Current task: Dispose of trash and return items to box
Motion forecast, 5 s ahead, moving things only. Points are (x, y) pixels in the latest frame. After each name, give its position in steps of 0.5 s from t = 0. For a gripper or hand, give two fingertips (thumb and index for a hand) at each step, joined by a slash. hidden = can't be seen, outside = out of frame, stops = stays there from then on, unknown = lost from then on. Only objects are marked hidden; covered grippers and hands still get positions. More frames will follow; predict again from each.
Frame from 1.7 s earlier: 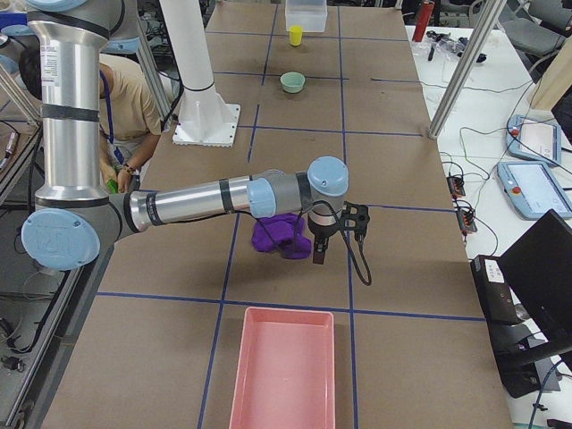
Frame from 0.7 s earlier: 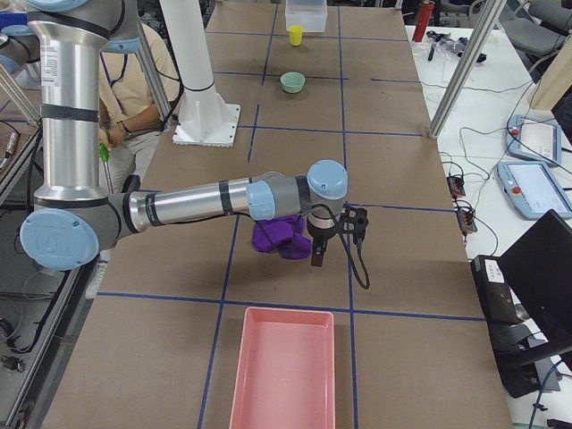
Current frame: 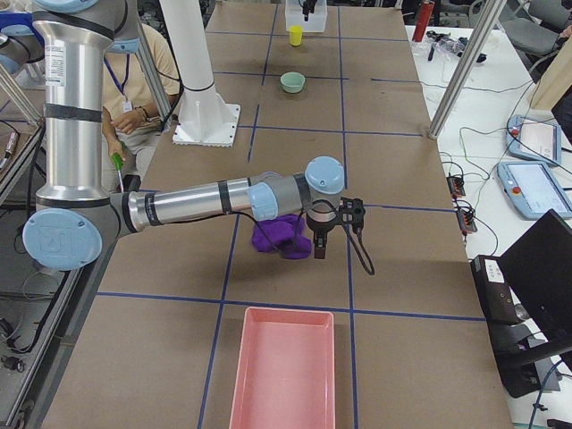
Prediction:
yellow cup: (296, 35) (296, 35) (296, 35) (296, 35) (297, 31) (302, 17) (305, 8) (304, 6) (304, 6) (305, 8) (305, 11)
hand on the right: (116, 118)/(113, 125) (114, 92)/(110, 95) (112, 67)/(107, 65) (110, 62)/(104, 59) (108, 65)/(101, 63) (107, 68)/(100, 69) (109, 83)/(102, 86) (118, 121)/(115, 126) (127, 155)/(126, 163) (126, 127)/(123, 133) (125, 99)/(120, 103)
robot's left gripper: (311, 17)/(306, 24) (306, 24)/(299, 31) (301, 26)/(294, 32) (298, 30)/(291, 35) (295, 34)/(293, 36) (302, 27)/(301, 27) outside outside (304, 5)/(304, 6) (304, 11)/(303, 12) (309, 9)/(306, 12)
robot's right gripper: (320, 227)/(320, 255) (318, 228)/(319, 255) (317, 228)/(318, 255) (316, 228)/(317, 256) (315, 228)/(314, 256) (313, 224)/(312, 251) (312, 217)/(312, 244) (310, 214)/(311, 241) (308, 213)/(310, 240) stops

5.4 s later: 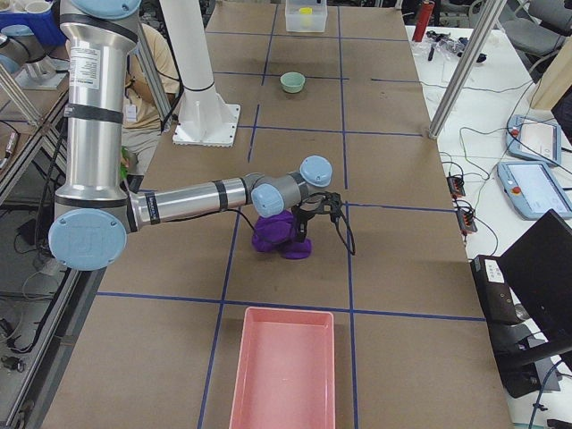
purple cloth: (281, 236) (288, 239) (295, 242) (296, 263) (289, 307) (282, 351) (277, 383) (275, 390) (274, 396) stops
pale green bowl: (292, 82) (292, 82) (292, 82) (292, 82) (292, 82) (292, 82) (292, 82) (290, 83) (289, 83) (292, 71) (302, 47)
hand on the right: (124, 78)/(117, 80) (122, 76)/(115, 79) (121, 74)/(114, 77) (118, 75)/(111, 77) (116, 77)/(108, 81) (113, 80)/(105, 84) (113, 90)/(105, 95) (118, 115)/(111, 121) (123, 140)/(117, 147) (126, 153)/(121, 161) (126, 154)/(123, 162)
robot's left gripper: (321, 2)/(317, 7) outside/(331, 5) (335, 13)/(333, 18) (319, 35)/(318, 40) (302, 53)/(301, 60) (296, 61)/(294, 69) (292, 67)/(290, 75) (291, 75)/(290, 83) (289, 81)/(289, 86) (290, 79)/(290, 79) (305, 52)/(305, 52)
robot's right gripper: (299, 216)/(298, 240) (292, 223)/(289, 244) (294, 238)/(294, 241) (314, 230)/(314, 231) (315, 262)/(315, 263) (291, 330)/(292, 332) (274, 380)/(274, 381) (272, 381)/(273, 396) (282, 346)/(287, 382) (292, 326)/(299, 362) (310, 291)/(317, 323)

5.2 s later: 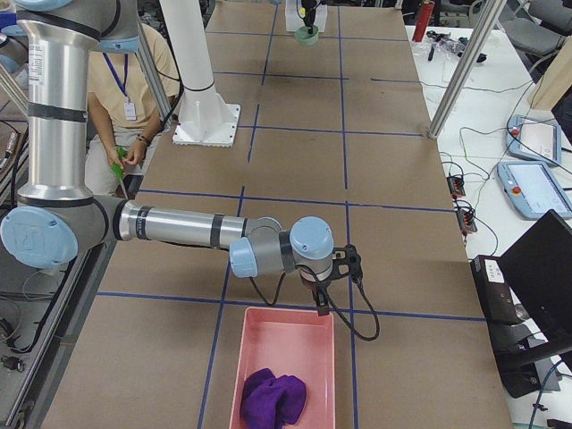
pale green bowl: (307, 35) (307, 10) (307, 1) (307, 3) stops
hand on the right: (127, 155)/(123, 162) (127, 155)/(123, 162) (127, 155)/(124, 162) (128, 156)/(126, 163) (128, 156)/(127, 164) (126, 151)/(124, 158) (120, 138)/(117, 145) (115, 125)/(110, 132) (109, 103)/(103, 108) (102, 63)/(95, 61) (109, 94)/(103, 95)
robot's left gripper: (310, 36)/(310, 37) (315, 5)/(315, 5) outside outside outside outside outside/(324, 4) (319, 4)/(317, 9) outside/(310, 4) outside/(303, 1) outside/(302, 2)
robot's right gripper: (316, 277)/(323, 308) (319, 267)/(325, 297) (319, 267)/(325, 296) (319, 267)/(325, 296) (319, 267)/(325, 296) (320, 263)/(325, 293) (322, 256)/(326, 286) (323, 252)/(326, 281) (318, 255)/(321, 285) (310, 259)/(313, 288) (302, 261)/(306, 290)

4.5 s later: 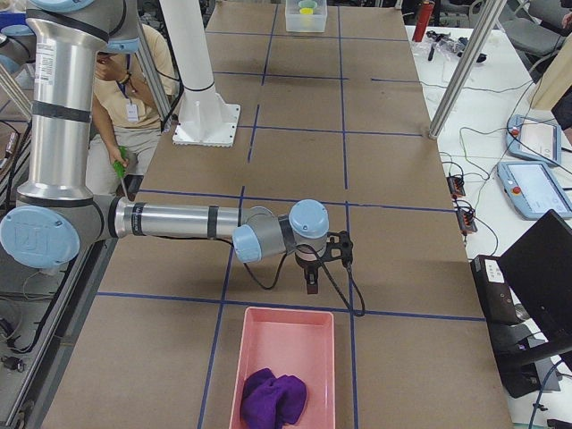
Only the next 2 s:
hand on the right: (102, 60)/(95, 58) (109, 97)/(103, 98) (117, 133)/(112, 139) (122, 154)/(121, 162) (125, 155)/(126, 163)
robot's left gripper: outside/(302, 1) outside/(302, 2) outside outside outside
robot's right gripper: (310, 259)/(312, 288) (301, 261)/(306, 290) (289, 251)/(295, 281) (287, 257)/(292, 287) (293, 267)/(299, 298)

